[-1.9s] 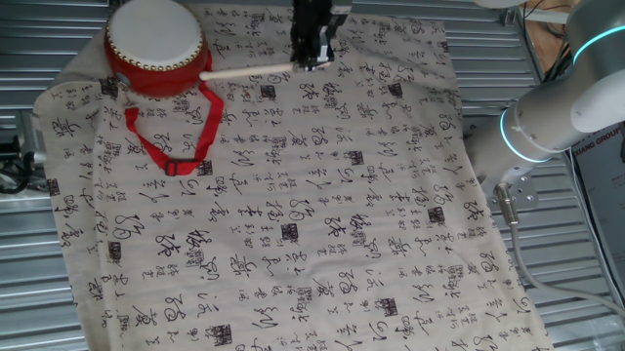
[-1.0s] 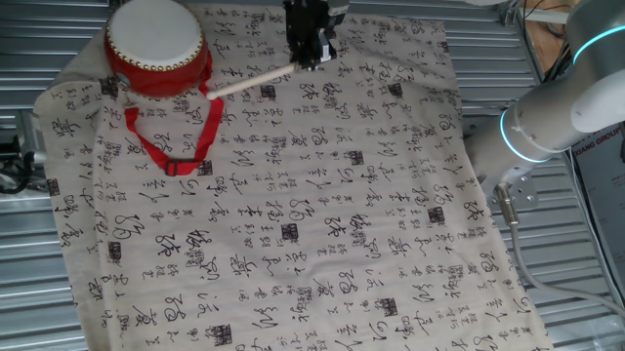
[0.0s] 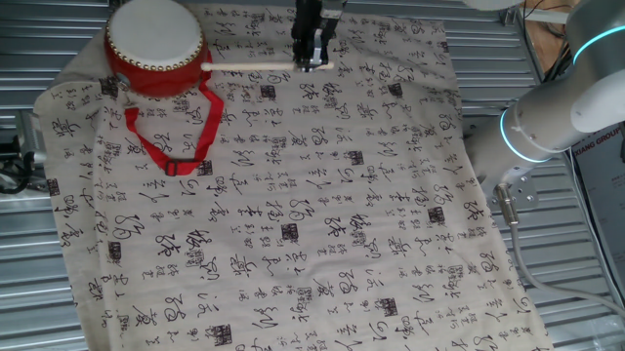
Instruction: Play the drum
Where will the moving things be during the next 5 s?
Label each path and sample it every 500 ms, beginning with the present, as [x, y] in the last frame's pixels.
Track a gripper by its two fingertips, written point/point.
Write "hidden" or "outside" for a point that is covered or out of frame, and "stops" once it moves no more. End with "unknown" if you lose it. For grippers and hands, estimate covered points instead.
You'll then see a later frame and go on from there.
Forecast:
wooden drumstick: [268, 66] [267, 66] [269, 65] [270, 59] [271, 49] [274, 29] [274, 19] [271, 14] [268, 10] [267, 2] hidden
gripper: [299, 68]/[299, 63] [298, 68]/[298, 63] [299, 65]/[298, 60] [301, 56]/[299, 51] [301, 45]/[299, 40] [303, 25]/[301, 20] [303, 16]/[301, 11] [300, 10]/[298, 5] [295, 6]/[293, 1] [293, 1]/outside outside

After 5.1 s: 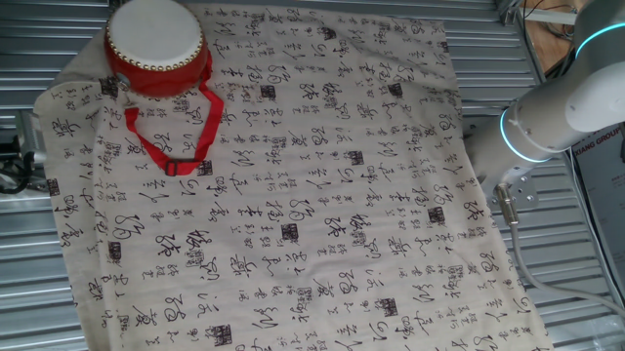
wooden drumstick: hidden hidden hidden [246, 0] [246, 0] [246, 1] [246, 1] hidden hidden hidden [227, 0]
gripper: outside outside outside [276, 2]/outside [276, 1]/outside [277, 1]/outside [276, 1]/outside [277, 1]/outside [276, 1]/outside outside outside

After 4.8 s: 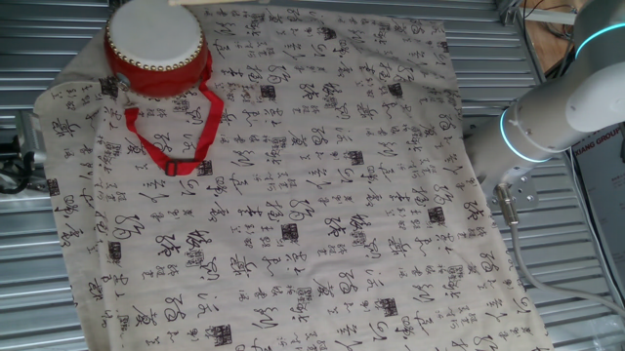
wooden drumstick: [231, 0] [220, 0] [210, 2] [200, 5] [195, 8] [197, 10] [206, 9] [204, 10] stops
gripper: outside [252, 1]/outside [241, 3]/outside [234, 5]/outside [224, 8]/[222, 3] [228, 9]/[227, 4] [238, 9]/[236, 4] [236, 10]/[234, 4] [235, 10]/[233, 5] [234, 13]/[232, 8] [232, 8]/[231, 3]

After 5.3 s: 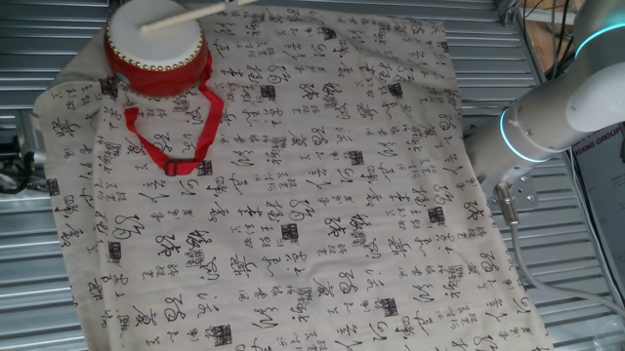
wooden drumstick: [200, 13] [200, 8] [200, 3] [201, 0] hidden [216, 7] [219, 19] [224, 37] [222, 50] [215, 58] [209, 71]
gripper: [233, 6]/[232, 2] [234, 4]/outside [235, 1]/outside outside outside [247, 6]/[246, 1] [251, 23]/[251, 17] [256, 42]/[256, 36] [257, 55]/[256, 49] [247, 64]/[247, 58] [244, 78]/[244, 72]

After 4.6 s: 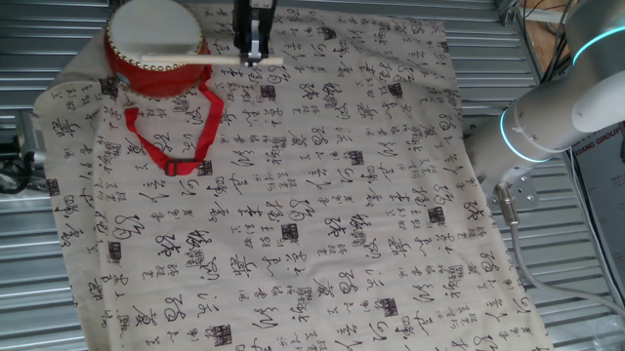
wooden drumstick: [213, 59] [208, 74] [201, 87] [196, 96] [194, 104] [195, 109] [195, 113] [194, 116] [195, 114] [195, 114] [197, 109]
gripper: [247, 66]/[247, 60] [242, 80]/[242, 74] [235, 89]/[234, 83] [230, 99]/[229, 93] [227, 107]/[226, 101] [225, 112]/[225, 106] stops

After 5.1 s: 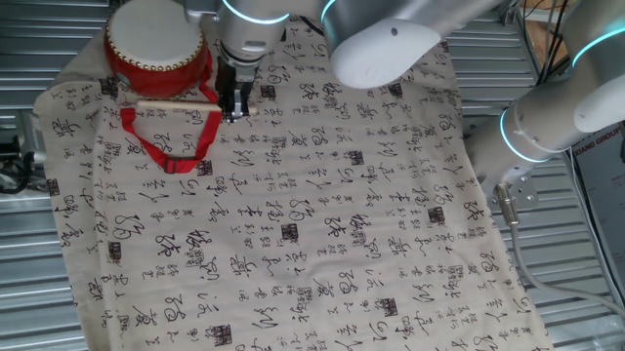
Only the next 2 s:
gripper: [226, 117]/[225, 109] [226, 117]/[225, 109] [225, 114]/[224, 105] [239, 93]/[239, 84] [249, 59]/[248, 48]

